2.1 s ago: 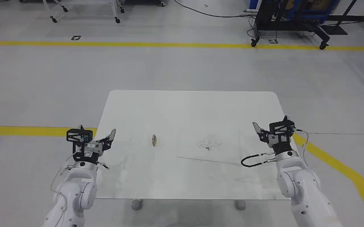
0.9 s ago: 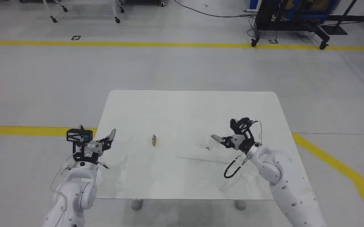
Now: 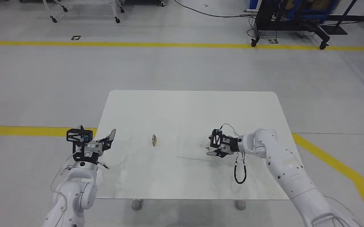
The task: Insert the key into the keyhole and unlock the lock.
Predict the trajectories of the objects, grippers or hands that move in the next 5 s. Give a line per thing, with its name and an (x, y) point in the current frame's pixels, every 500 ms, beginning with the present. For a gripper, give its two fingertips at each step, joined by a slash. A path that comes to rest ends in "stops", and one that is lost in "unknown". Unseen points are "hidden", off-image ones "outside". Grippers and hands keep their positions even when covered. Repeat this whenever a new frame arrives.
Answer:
small silver key: (208, 148) (208, 148) (207, 148) (208, 145) (209, 144) (209, 144) (209, 144) (209, 144) (209, 144) (211, 138) (213, 134)
robot's left gripper: (83, 126)/(120, 131) (83, 126)/(120, 131) (83, 126)/(120, 131) (83, 126)/(120, 131) (83, 126)/(120, 131) (152, 117)/(176, 140) (164, 121)/(185, 145) (183, 119)/(199, 145) stops
robot's right gripper: (208, 156)/(211, 138) (206, 155)/(207, 144) (207, 150)/(207, 150) (208, 146)/(208, 146) (208, 146)/(208, 146) (208, 146)/(208, 146) (208, 146)/(208, 146) (208, 146)/(208, 146) (208, 146)/(208, 146) (206, 142)/(206, 142) (212, 134)/(212, 133)

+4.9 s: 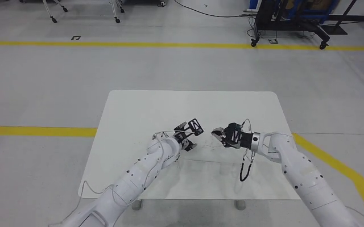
small silver key: (213, 134) (213, 134) (205, 127) (205, 119) (204, 116) (204, 113) (199, 113) (192, 114) (185, 116) (183, 117) (183, 117)
robot's left gripper: (183, 123)/(198, 148) (158, 99)/(179, 126) (150, 102)/(171, 129) (152, 100)/(172, 128) (149, 107)/(175, 120) (153, 111)/(174, 117) (170, 117)/(175, 115) (177, 118)/(184, 121) (180, 118)/(185, 119) stops
robot's right gripper: (211, 133)/(211, 133) (212, 133)/(212, 133) (204, 126)/(204, 126) (206, 115)/(206, 115) (210, 110)/(210, 110) (209, 109)/(210, 109) (200, 109)/(200, 109) (190, 112)/(190, 112) (187, 113)/(187, 113) (185, 114)/(185, 114) (182, 116)/(182, 116)

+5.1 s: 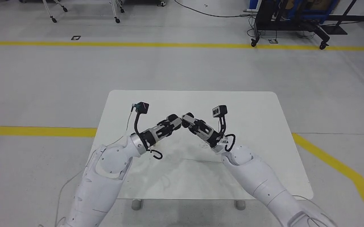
small silver key: (183, 117) (183, 117) (182, 116) (182, 121) (185, 132) (188, 140) (188, 140) (190, 138) (197, 129) (201, 127) (201, 127)
robot's left gripper: (181, 119)/(183, 119) (182, 119)/(182, 119) (180, 117)/(180, 117) (180, 118)/(180, 118) (184, 133)/(184, 133) (187, 141)/(188, 142) (187, 141)/(187, 142) (186, 139)/(186, 139) (177, 132)/(189, 146) (148, 121)/(170, 138) (143, 134)/(168, 149)
robot's right gripper: (183, 116)/(183, 116) (183, 116)/(183, 116) (191, 114)/(182, 120) (190, 123)/(187, 121) (196, 138)/(193, 129) (191, 141)/(189, 134) (190, 140)/(188, 136) (188, 139)/(188, 139) (204, 126)/(204, 126) stops

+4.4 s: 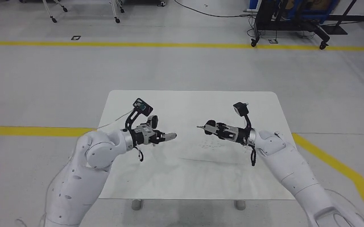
small silver key: (201, 127) (201, 127) (201, 127) (201, 127) (201, 127) (201, 126) (197, 119) (190, 114) (187, 115) stops
brass padlock: (154, 140) (154, 140) (154, 140) (159, 135) (164, 129) (172, 126) (184, 133) (186, 130) (184, 129) (180, 129) (178, 126)
robot's left gripper: (158, 120)/(178, 138) (141, 134)/(166, 150) (147, 135)/(161, 142) (155, 138)/(159, 140) (158, 138)/(158, 138) (169, 123)/(169, 123) (186, 132)/(186, 132) (188, 128)/(188, 128) (187, 126)/(187, 126) (183, 124)/(183, 124) (185, 120)/(185, 120)
robot's right gripper: (204, 126)/(204, 126) (204, 126)/(204, 126) (204, 126)/(204, 126) (204, 126)/(204, 126) (204, 126)/(204, 126) (204, 126)/(204, 126) (200, 117)/(200, 117) (195, 112)/(195, 112) (192, 113)/(191, 113) (188, 117)/(188, 117) (191, 112)/(190, 112)

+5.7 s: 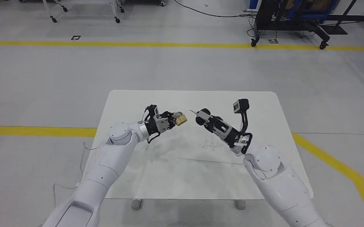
small silver key: (193, 112) (188, 122) (185, 122) (182, 121) (179, 118) (177, 116) (177, 116) (177, 116) (176, 116) (174, 117) (183, 127)
brass padlock: (180, 118) (179, 116) (179, 116) (179, 116) (176, 114) (174, 112) (174, 111) (174, 111) (173, 110) (172, 110) (180, 120)
robot's left gripper: (184, 114)/(184, 114) (182, 111)/(182, 111) (181, 111)/(181, 111) (181, 111)/(181, 111) (182, 112)/(182, 112) (177, 107)/(177, 107) (177, 106)/(177, 105) (178, 106)/(178, 106) (179, 106)/(179, 106) (178, 105)/(178, 105) (181, 112)/(181, 112)
robot's right gripper: (197, 112)/(197, 112) (191, 122)/(191, 122) (187, 120)/(187, 121) (182, 123)/(182, 123) (182, 119)/(184, 122) (182, 112)/(190, 129) (186, 108)/(175, 131) (180, 111)/(174, 124) (177, 118)/(176, 118) (181, 112)/(178, 117) (208, 99)/(195, 121)

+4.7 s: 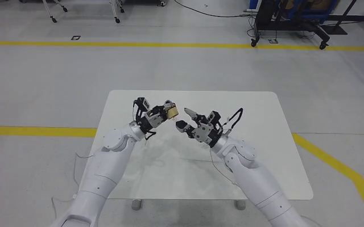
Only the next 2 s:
small silver key: (174, 117) (190, 133) (200, 144) stops
brass padlock: (171, 110) (186, 127) (196, 138) stops
robot's left gripper: (175, 103)/(175, 103) (187, 124)/(188, 124) (198, 137)/(199, 137) (191, 138)/(206, 132) (172, 108)/(190, 105)
robot's right gripper: (187, 107)/(177, 123) (223, 97)/(213, 119) (226, 99)/(218, 119) (226, 99)/(218, 119) (232, 95)/(224, 115)

